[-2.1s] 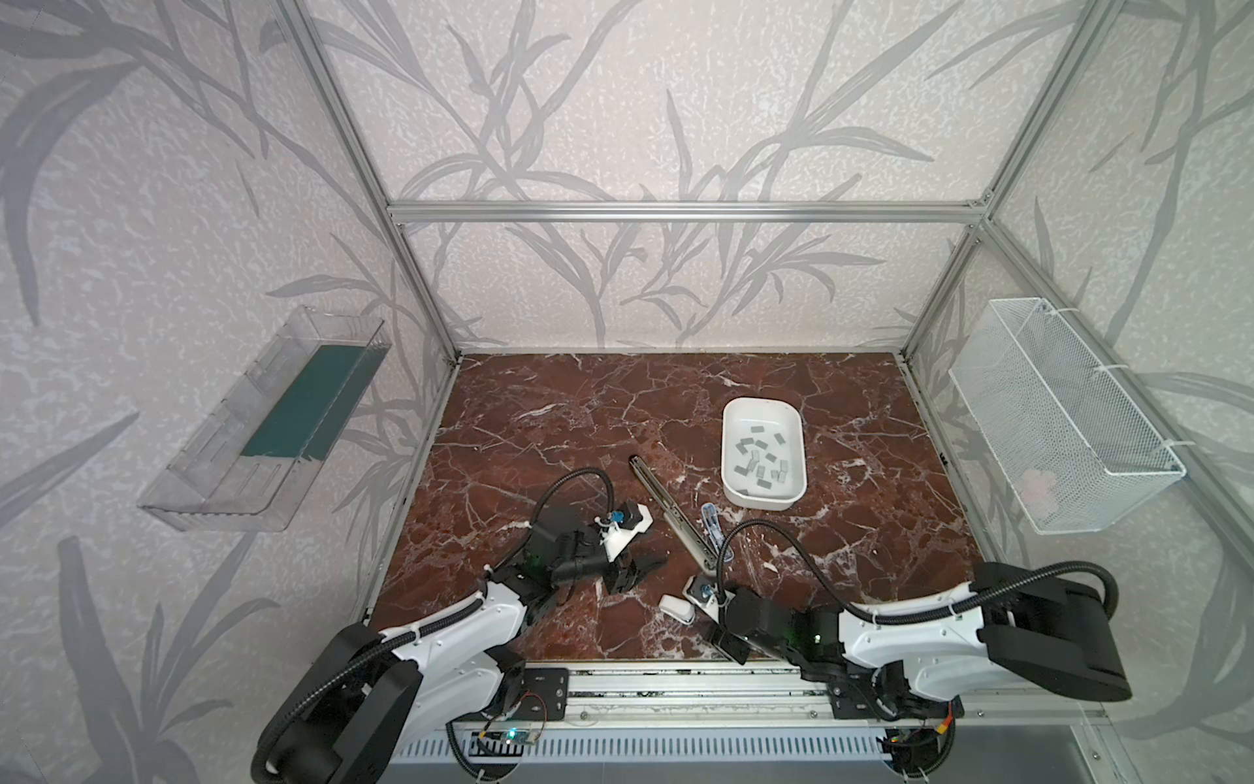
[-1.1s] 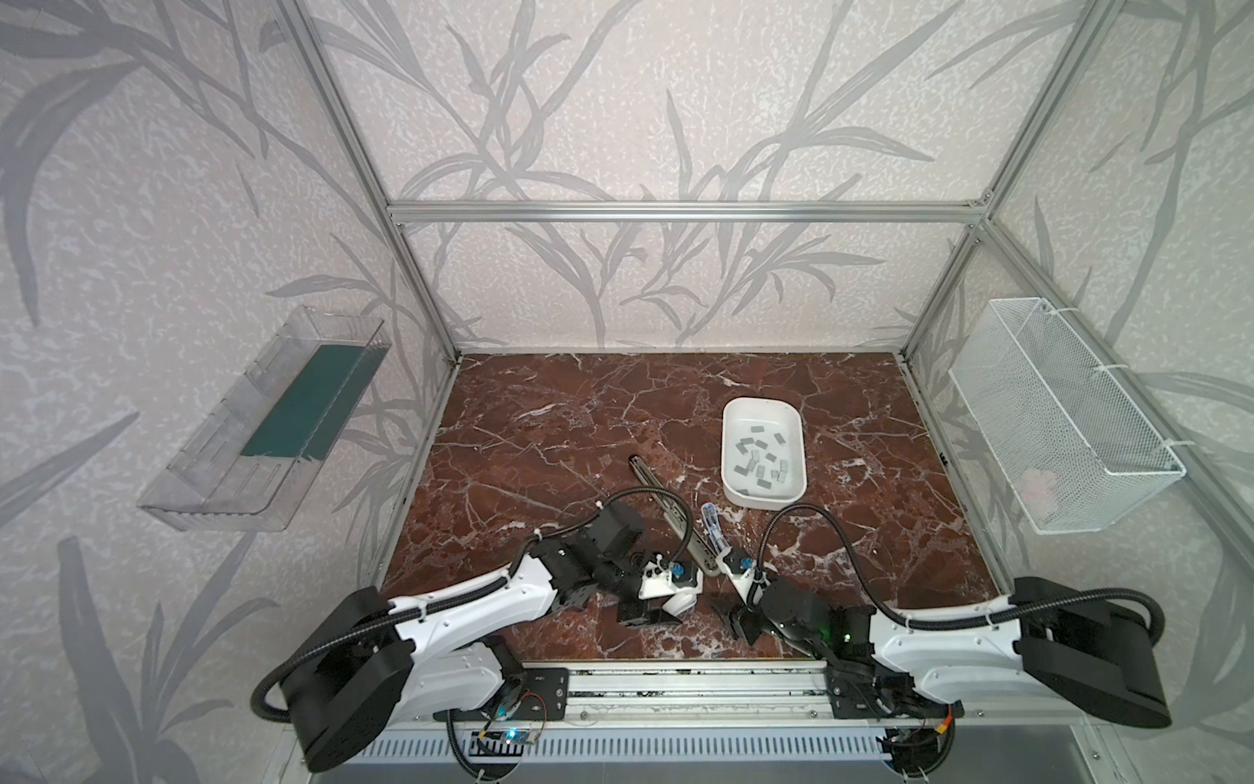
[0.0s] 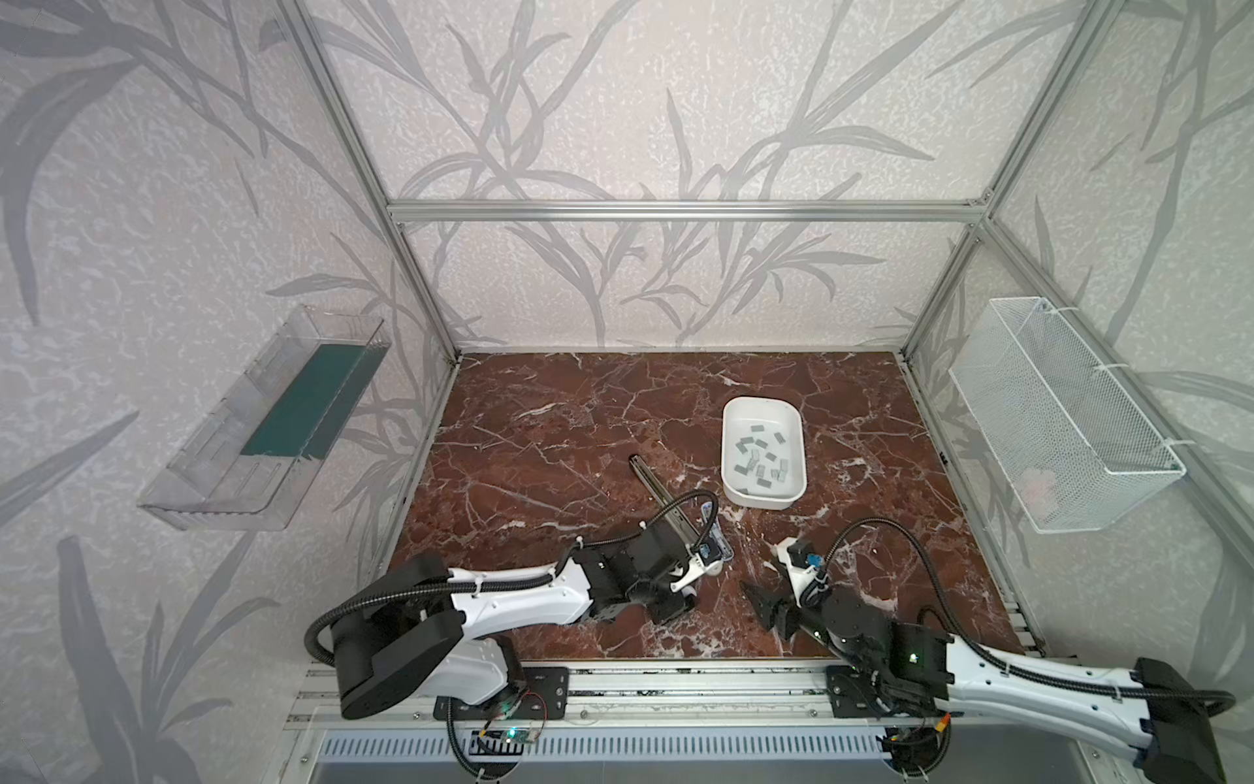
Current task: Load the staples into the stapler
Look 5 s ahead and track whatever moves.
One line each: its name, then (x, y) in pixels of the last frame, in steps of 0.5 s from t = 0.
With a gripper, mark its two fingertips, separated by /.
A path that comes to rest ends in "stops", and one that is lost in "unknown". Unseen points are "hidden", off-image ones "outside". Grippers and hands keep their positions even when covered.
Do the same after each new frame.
robot's right gripper: (742, 583)/(771, 561) (744, 590)/(773, 568) (735, 593)/(763, 570) (711, 592)/(730, 582) (700, 589)/(713, 584) (690, 583)/(697, 582) (689, 581)/(694, 581) (689, 578)/(690, 578) (693, 578)/(694, 578) (702, 577)/(703, 577) (704, 574)/(705, 574)

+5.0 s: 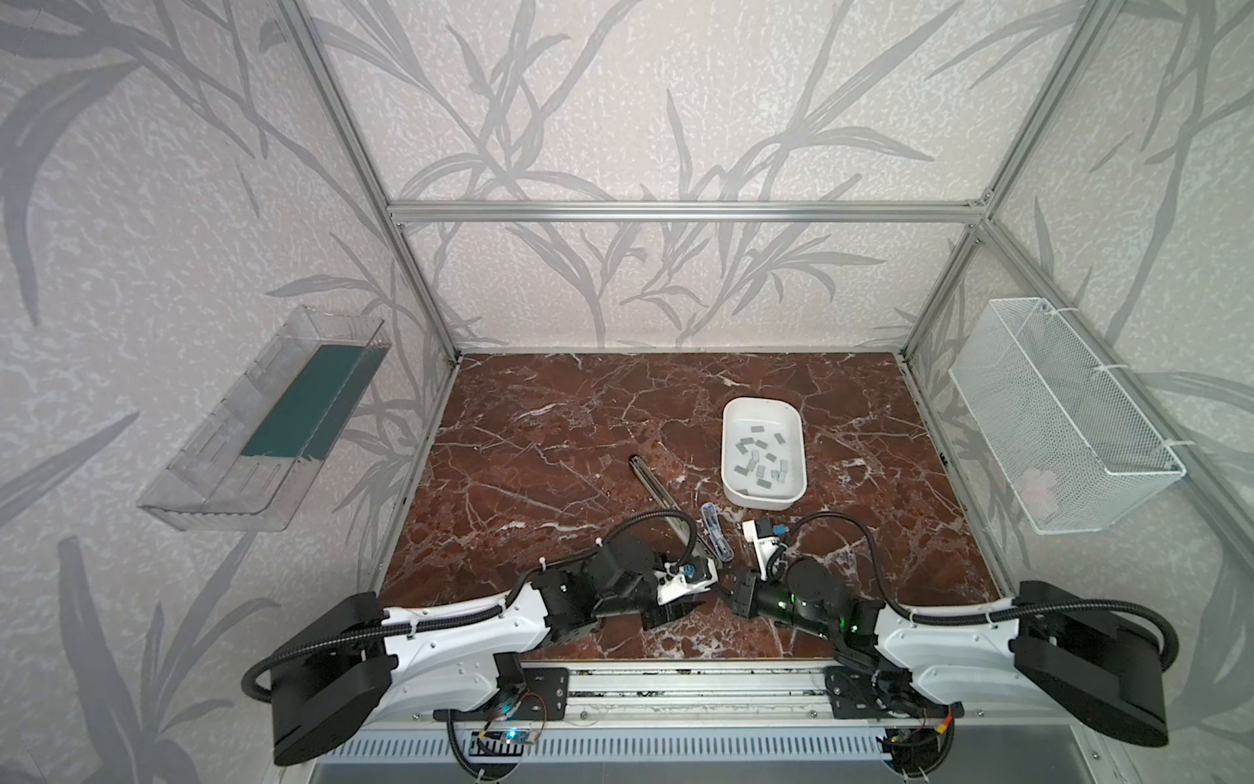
robot's left gripper: (697, 573)/(703, 604) (700, 575)/(705, 601) (701, 581)/(703, 594) (674, 582)/(678, 594) (657, 562)/(664, 576) (620, 525)/(639, 538) (668, 546)/(681, 573) (694, 573)/(700, 608) (698, 571)/(703, 602) (688, 579)/(690, 603) (678, 561)/(679, 592)
robot's right gripper: (704, 574)/(705, 574) (706, 575)/(708, 575) (706, 576)/(707, 576) (701, 575)/(703, 576) (698, 563)/(699, 563) (705, 570)/(706, 570) (707, 570)/(709, 570) (721, 574)/(724, 575) (721, 577)/(726, 578) (738, 564)/(750, 565) (744, 569)/(759, 570)

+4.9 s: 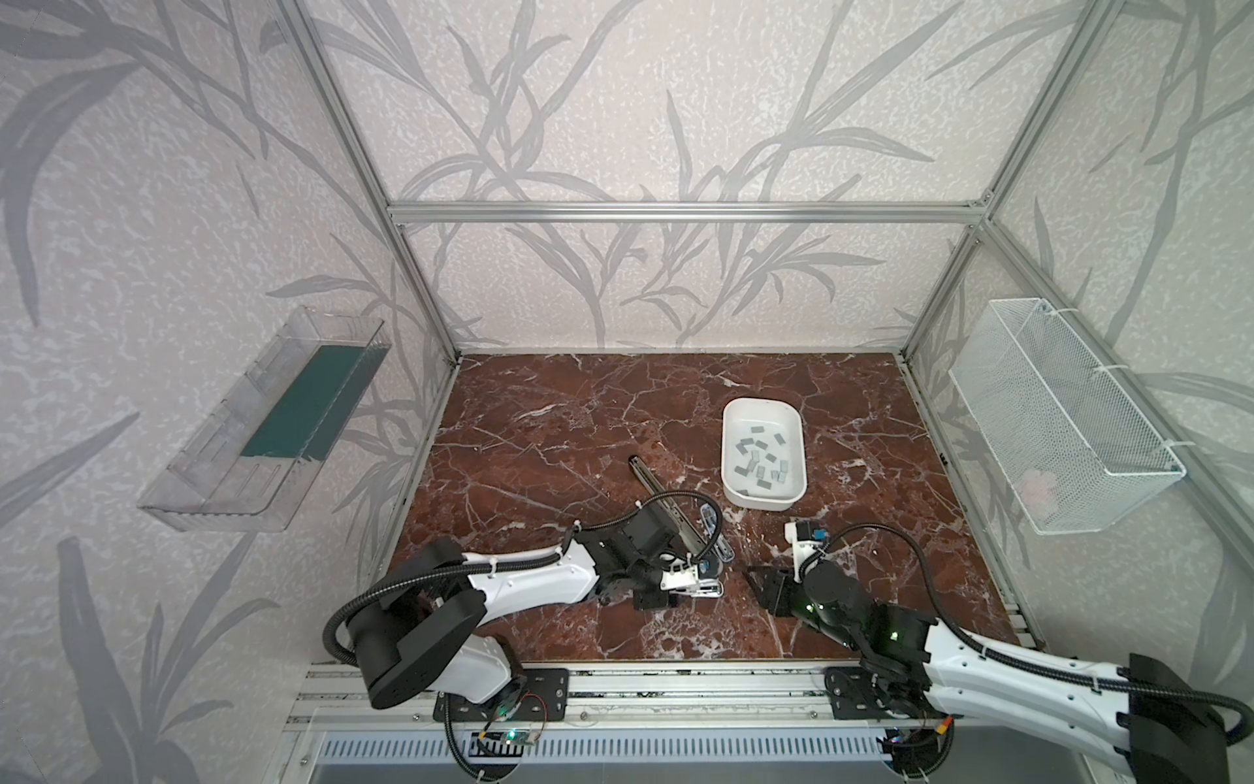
robot's left gripper: (680, 570)/(681, 600) (679, 535)/(681, 565) (656, 514)/(671, 554) (560, 477)/(610, 492) (537, 499)/(587, 495) stops
robot's right gripper: (744, 569)/(759, 570) (745, 568)/(761, 568) (746, 506)/(768, 506) (754, 443)/(779, 444) (752, 428)/(771, 431) (765, 433)/(781, 433) (771, 431)/(789, 431) (770, 434)/(784, 435) (772, 433)/(788, 435) (772, 435)/(782, 437) (771, 442)/(784, 445)

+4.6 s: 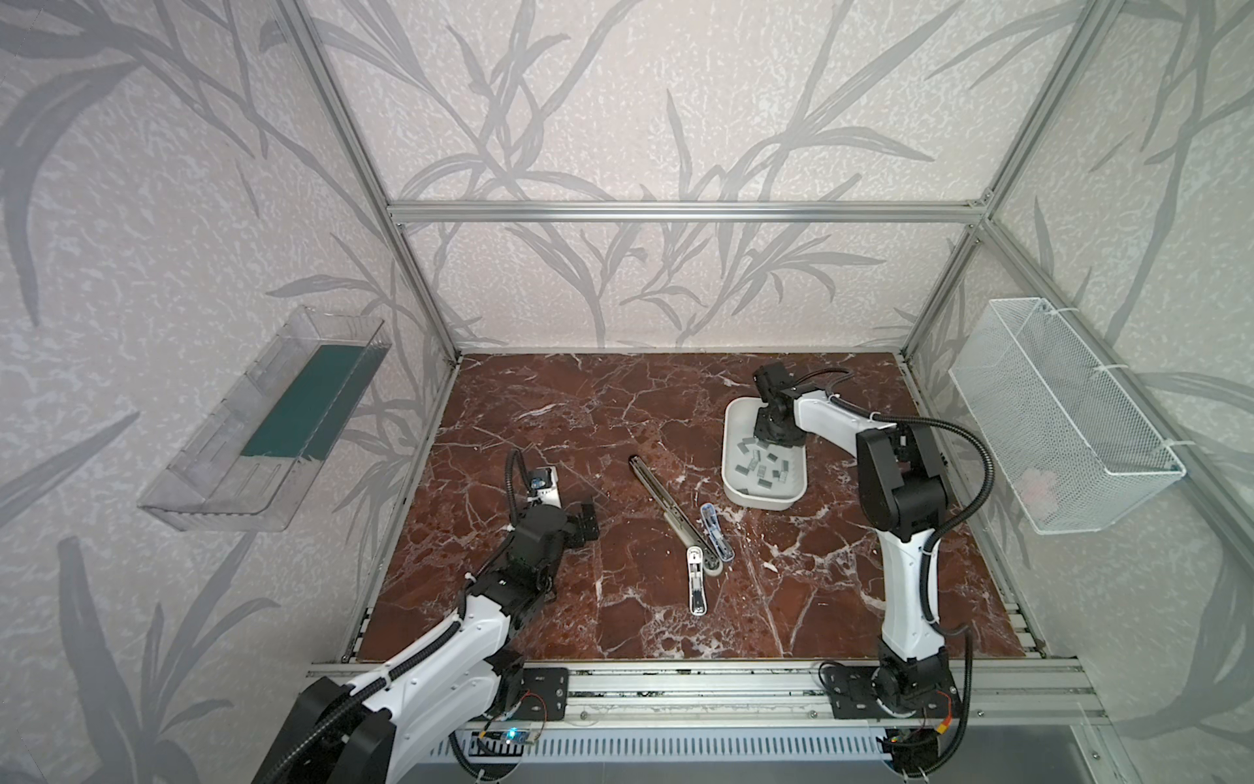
robot's right gripper: (772, 436)/(781, 438) (771, 441)/(783, 444) (775, 435)/(786, 438) (774, 436)/(785, 439) (774, 438)/(782, 440) (775, 443)/(780, 444) (764, 441)/(770, 441) (718, 509)/(723, 506) (709, 542)/(713, 538) (708, 553)/(713, 550) (698, 542)/(702, 539)

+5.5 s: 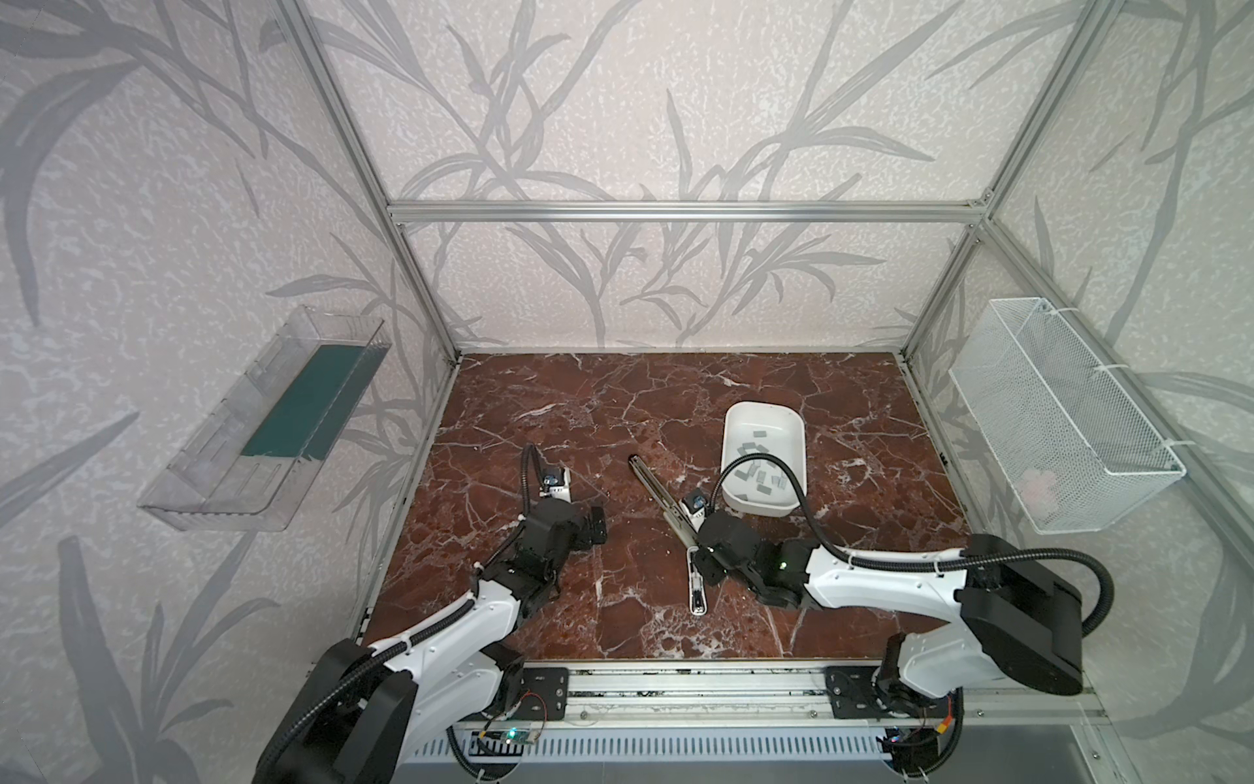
robot's right gripper: (695, 538)/(699, 535) (696, 540)/(700, 536) (697, 541)/(701, 537) (698, 542)/(703, 538) (730, 524)/(735, 522) (722, 534)/(727, 532) stops

